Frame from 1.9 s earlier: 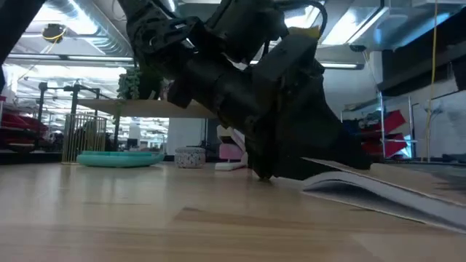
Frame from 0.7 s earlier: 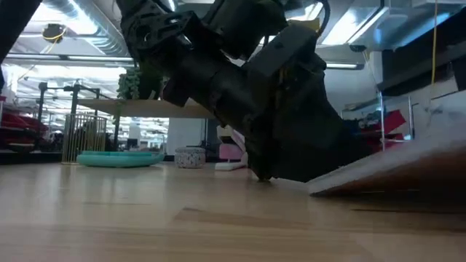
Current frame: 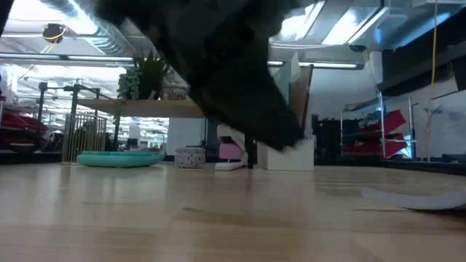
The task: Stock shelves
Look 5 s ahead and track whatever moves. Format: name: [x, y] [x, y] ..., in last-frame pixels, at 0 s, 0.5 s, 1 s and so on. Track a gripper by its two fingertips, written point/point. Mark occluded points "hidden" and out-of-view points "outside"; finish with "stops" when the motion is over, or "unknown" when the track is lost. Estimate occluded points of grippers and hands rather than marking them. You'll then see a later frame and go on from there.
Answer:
brown notebook: [448, 198] [381, 78] [389, 47] [381, 75] [356, 68] [330, 61] [273, 65] [258, 76] [328, 47] [307, 17] [300, 23]
left gripper: [303, 135]/[284, 148] [201, 48]/[189, 54] outside outside outside outside outside outside outside outside outside
right gripper: outside [397, 76]/[400, 64] outside outside outside outside outside [265, 13]/[272, 7] [349, 2]/[357, 0] outside [303, 15]/[296, 6]

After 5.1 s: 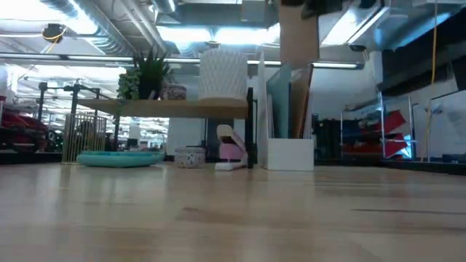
brown notebook: [299, 25] [291, 35] [285, 33] [282, 25] [292, 31] [287, 41] [287, 49] [292, 61] [296, 80] [296, 95] [293, 114]
right gripper: [303, 15]/[296, 6] [293, 23]/[285, 16] [288, 20]/[280, 13] [287, 12]/[280, 6] [295, 21]/[288, 15] [290, 31]/[283, 23] [290, 38]/[283, 31] [296, 48]/[288, 42] [299, 64]/[291, 58] [301, 64]/[289, 60] [306, 44]/[282, 45]

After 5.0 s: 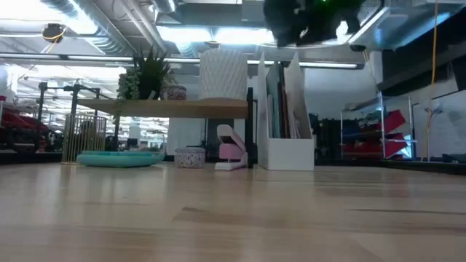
pink and white stapler: [232, 148] [232, 148] [232, 148] [232, 148] [232, 148] [212, 149] hidden hidden hidden hidden hidden
left gripper: outside outside [213, 83]/[237, 81] [219, 124]/[248, 130] [217, 137]/[241, 146] [197, 138]/[209, 147] outside outside outside outside outside
right gripper: [306, 44]/[282, 45] [363, 75]/[358, 59] [421, 106]/[433, 73] [420, 108]/[441, 79] [421, 108]/[441, 79] [422, 103]/[440, 73] [389, 78]/[403, 60] [356, 53]/[366, 48] outside outside outside

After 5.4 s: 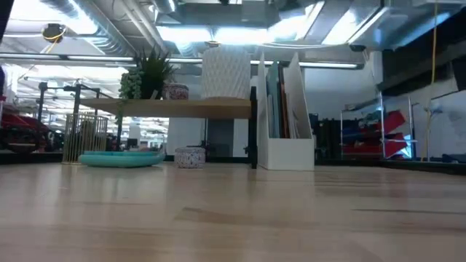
white textured vase: [226, 74] [226, 74] [218, 70] [204, 30] hidden hidden hidden hidden hidden hidden hidden
left gripper: outside [218, 52]/[222, 53] [218, 52]/[222, 54] outside outside outside outside outside outside outside [83, 124]/[87, 127]

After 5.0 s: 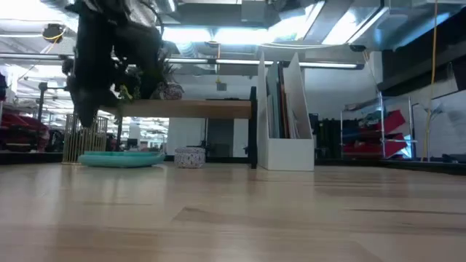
gold wire holder: [84, 139] [100, 109] [115, 79] [180, 52] [399, 58] [440, 118] [460, 95] hidden hidden hidden hidden
left gripper: [83, 124]/[87, 127] [93, 90]/[99, 94] [103, 57]/[110, 60] [163, 27]/[171, 30] [384, 28]/[395, 29] [439, 95]/[453, 89] outside outside outside [261, 54]/[268, 53] [180, 60]/[185, 62]

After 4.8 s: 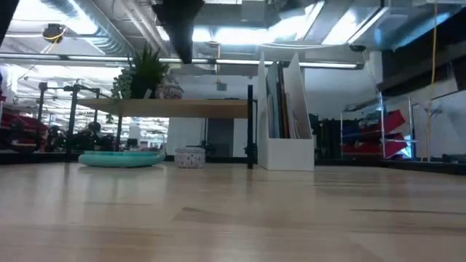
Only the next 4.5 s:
speckled jar: [169, 90] [169, 90] [169, 90] [169, 90] [171, 90] [174, 90] [168, 90] [162, 89] [161, 88] [172, 76]
green potted plant: [141, 77] [141, 77] [141, 77] [134, 77] [136, 77] [138, 76] [137, 76] [136, 76] [132, 77] [131, 77]
left gripper: [183, 62]/[189, 63] [175, 58]/[180, 60] [170, 74]/[178, 76] [160, 90]/[174, 87] [167, 91]/[178, 87] [173, 92]/[183, 86] [166, 93]/[176, 87] [159, 94]/[170, 87] [159, 91]/[168, 85] [169, 75]/[179, 70]

